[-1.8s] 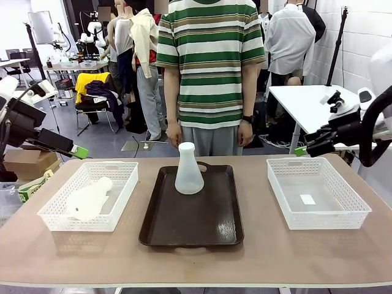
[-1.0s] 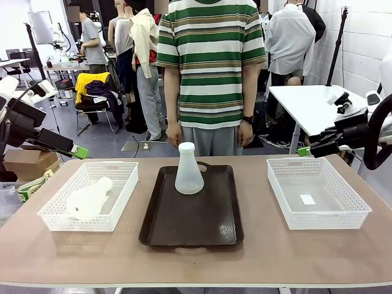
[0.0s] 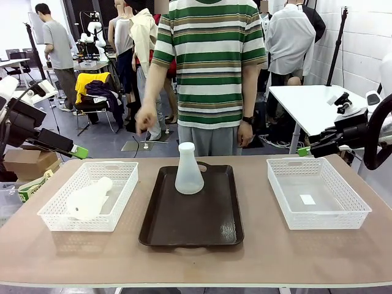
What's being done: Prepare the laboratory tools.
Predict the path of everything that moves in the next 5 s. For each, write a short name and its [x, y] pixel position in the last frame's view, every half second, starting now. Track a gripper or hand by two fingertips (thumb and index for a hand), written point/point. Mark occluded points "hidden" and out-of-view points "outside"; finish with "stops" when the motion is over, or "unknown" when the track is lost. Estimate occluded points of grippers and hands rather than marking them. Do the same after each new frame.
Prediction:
hand on the left: [148, 127]/[138, 135] [121, 134]/[103, 140] [120, 134]/[103, 140] [120, 134]/[103, 141] [121, 134]/[105, 140] [128, 130]/[112, 135] [131, 129]/[116, 134] [132, 130]/[117, 136] [160, 139]/[154, 142] [177, 140]/[174, 143] [180, 140]/[177, 143]
hand on the right: [238, 143]/[241, 147] [233, 142]/[236, 145] [232, 142]/[234, 145] [230, 142]/[233, 146] [231, 143]/[233, 146] [239, 142]/[242, 146] [241, 142]/[244, 146] [240, 143]/[243, 146] stops
robot's left gripper: [86, 155]/[74, 153] [86, 155]/[74, 153] [86, 155]/[74, 153] [86, 155]/[74, 153] [86, 155]/[74, 154] [97, 148]/[75, 150] [104, 158]/[80, 160] [111, 176]/[88, 175] [111, 185]/[90, 183] [113, 188]/[92, 186] [113, 189]/[100, 187]

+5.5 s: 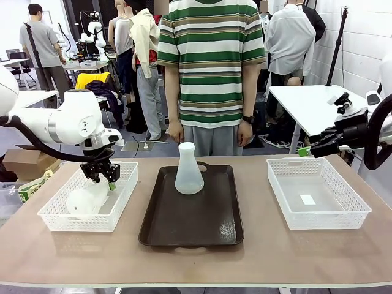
translucent white conical flask: [88, 198] [88, 198] [88, 198] [88, 198] [88, 198] [88, 198] [88, 198] [88, 198] [89, 197] [96, 181] [107, 154]
hand on the left: [182, 140]/[179, 143] [182, 140]/[179, 143] [183, 141]/[179, 144] [183, 141]/[179, 144] [180, 141]/[177, 144] [172, 142]/[168, 145] [159, 146]/[156, 148] [158, 147]/[154, 149] [167, 144]/[163, 147] [176, 143]/[173, 145] [179, 142]/[176, 145]
hand on the right: [238, 143]/[241, 146] [239, 143]/[241, 146] [239, 143]/[241, 146] [238, 143]/[240, 146] [228, 130]/[231, 138] [217, 128]/[225, 141] [210, 129]/[221, 141] [208, 128]/[219, 139] [211, 124]/[219, 136] [216, 124]/[223, 135] [219, 123]/[225, 135]
robot's left gripper: [112, 189]/[100, 187] [112, 189]/[100, 187] [112, 189]/[100, 187] [112, 189]/[100, 187] [112, 189]/[100, 187] [112, 189]/[100, 187] [112, 189]/[100, 187] [112, 189]/[100, 187] [113, 188]/[101, 186] [122, 167]/[111, 164] [127, 140]/[120, 134]

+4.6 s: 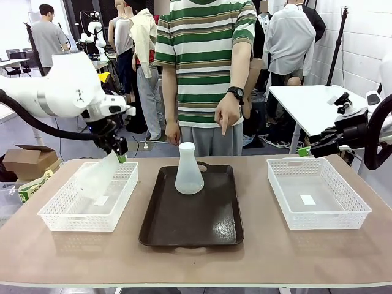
translucent white conical flask: [97, 177] [110, 148] [115, 138] [126, 150] [143, 166] [163, 184] [175, 190] [173, 195] [171, 198] [170, 200] [168, 202]
hand on the right: [217, 124]/[224, 135] [219, 123]/[225, 135] [220, 123]/[226, 135] [221, 124]/[227, 135] [229, 129]/[234, 138] [241, 138]/[244, 142] [244, 137]/[247, 141] [243, 140]/[246, 143] stops
robot's left gripper: [123, 162]/[112, 158] [131, 133]/[124, 127] [128, 116]/[131, 109] [129, 120]/[133, 112] [147, 156]/[157, 145] [163, 172]/[172, 159] [173, 176]/[181, 163] [172, 179]/[180, 167] [170, 186]/[179, 174] [168, 187]/[179, 173] [162, 189]/[177, 170]

